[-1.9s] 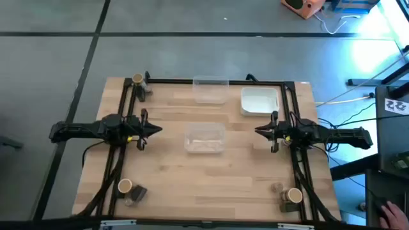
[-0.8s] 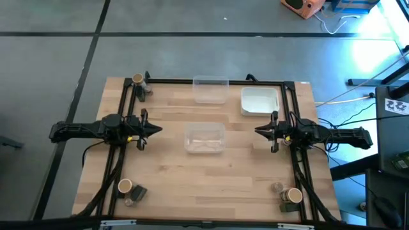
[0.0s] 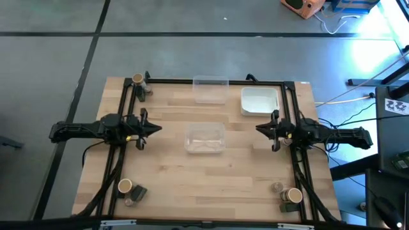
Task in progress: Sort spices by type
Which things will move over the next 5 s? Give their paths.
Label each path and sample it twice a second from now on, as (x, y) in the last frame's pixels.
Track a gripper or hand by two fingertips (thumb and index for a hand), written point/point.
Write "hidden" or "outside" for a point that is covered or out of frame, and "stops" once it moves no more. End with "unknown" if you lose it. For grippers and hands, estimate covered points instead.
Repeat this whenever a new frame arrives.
robot's left gripper: (162, 128)/(162, 128) (160, 123)/(160, 123) (156, 117)/(156, 117) (155, 117)/(155, 117) (152, 114)/(152, 114) stops
robot's right gripper: (255, 129)/(255, 127) (259, 121)/(260, 119) (258, 118)/(258, 116) (255, 121)/(255, 120) (274, 134)/(274, 132) (286, 141)/(288, 135) (288, 143)/(289, 133) (288, 145)/(288, 135) (285, 141)/(285, 137) (287, 140)/(287, 137) (286, 142)/(286, 133)

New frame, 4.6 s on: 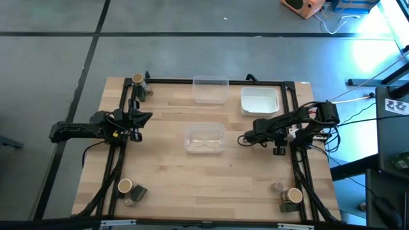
small spice jar with grey lid: hidden hidden hidden hidden hidden (256, 124) (228, 114) (214, 110) (209, 108) (204, 108) (199, 109)
robot's left gripper: (152, 114)/(152, 114) (152, 114)/(152, 114) (152, 114)/(152, 114) (152, 114)/(152, 114) (152, 114)/(152, 114) (158, 117)/(158, 117) (169, 121)/(169, 121) (181, 118)/(181, 118) (195, 111)/(197, 115) (198, 106)/(201, 117) (198, 104)/(202, 115)
robot's right gripper: (287, 141)/(287, 136) (286, 141)/(286, 131) (286, 140)/(286, 131) (284, 142)/(284, 134) (275, 139)/(276, 131) (249, 126)/(252, 119) (222, 117)/(224, 109) (210, 114)/(211, 105) (206, 112)/(206, 103) (203, 109)/(203, 100) (197, 112)/(196, 103)

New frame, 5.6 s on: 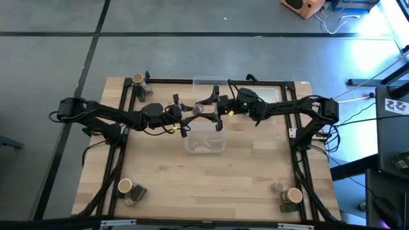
small spice jar with grey lid: (198, 109) (198, 110) (198, 110) (198, 110) (198, 110) (197, 113) (194, 119) (192, 133) (191, 141) (193, 142) (196, 140)
robot's left gripper: (200, 109)/(201, 114) (199, 109)/(201, 115) (199, 106)/(202, 115) (198, 106)/(201, 115) (199, 107)/(201, 114) (197, 107)/(198, 114) (194, 113)/(191, 116) (194, 132)/(189, 132) (195, 135)/(190, 135) (197, 136)/(192, 135) (200, 134)/(195, 133)
robot's right gripper: (196, 114)/(196, 105) (196, 114)/(196, 105) (196, 114)/(196, 105) (196, 113)/(196, 104) (196, 113)/(196, 104) (207, 117)/(207, 100) (223, 127)/(222, 111) (224, 126)/(223, 111) (224, 126)/(223, 111) (224, 126)/(223, 111) (221, 131)/(221, 117)

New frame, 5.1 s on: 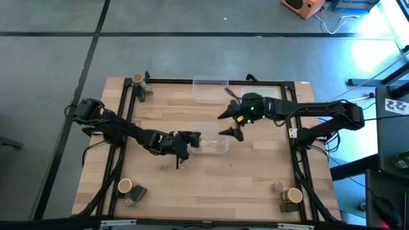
robot's left gripper: (200, 133)/(196, 132) (203, 131)/(198, 130) (203, 130)/(198, 130) (203, 130)/(198, 130) (202, 128)/(197, 129) (198, 120)/(194, 123) (181, 122)/(182, 130) (179, 131)/(180, 139) stops
robot's right gripper: (218, 135)/(218, 120) (206, 145)/(207, 131) (195, 142)/(197, 130) (195, 136)/(197, 129) (196, 137)/(198, 130) (199, 137)/(201, 130) (196, 137)/(197, 130) (193, 141)/(194, 134) (194, 145)/(194, 137) stops

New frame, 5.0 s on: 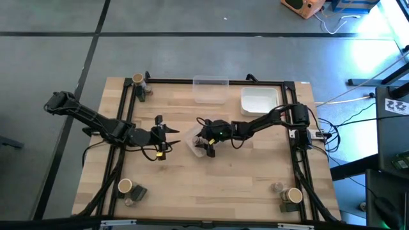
robot's left gripper: (180, 132)/(181, 140) (180, 133)/(181, 140) (183, 140)/(184, 147) (184, 137)/(187, 144) (184, 130)/(187, 136) (181, 129)/(184, 135) (164, 101)/(170, 109) (152, 74)/(158, 83) (154, 79)/(157, 89) (152, 81)/(154, 91) (148, 81)/(150, 91)
robot's right gripper: (195, 146)/(195, 137) (198, 143)/(197, 131) (228, 121)/(232, 110) (227, 127)/(231, 117) (225, 139)/(228, 128) (229, 140)/(232, 128) (229, 133)/(232, 121) (229, 126)/(233, 116) stops

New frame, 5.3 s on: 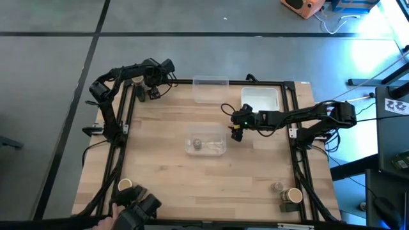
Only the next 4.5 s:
hand on the left: (121, 218)/(114, 204) (121, 217)/(114, 205) (120, 216)/(113, 206) (119, 217)/(113, 210) (121, 218)/(117, 210) (124, 219)/(120, 211) (130, 226)/(127, 219) outside outside outside
robot's left gripper: (147, 81)/(150, 91) (146, 84)/(148, 93) (145, 85)/(147, 94) (146, 86)/(147, 90) (150, 87)/(150, 89) (152, 88)/(153, 90) (159, 93)/(160, 94) (161, 104)/(161, 106) (164, 111)/(164, 113) (163, 113)/(163, 115)

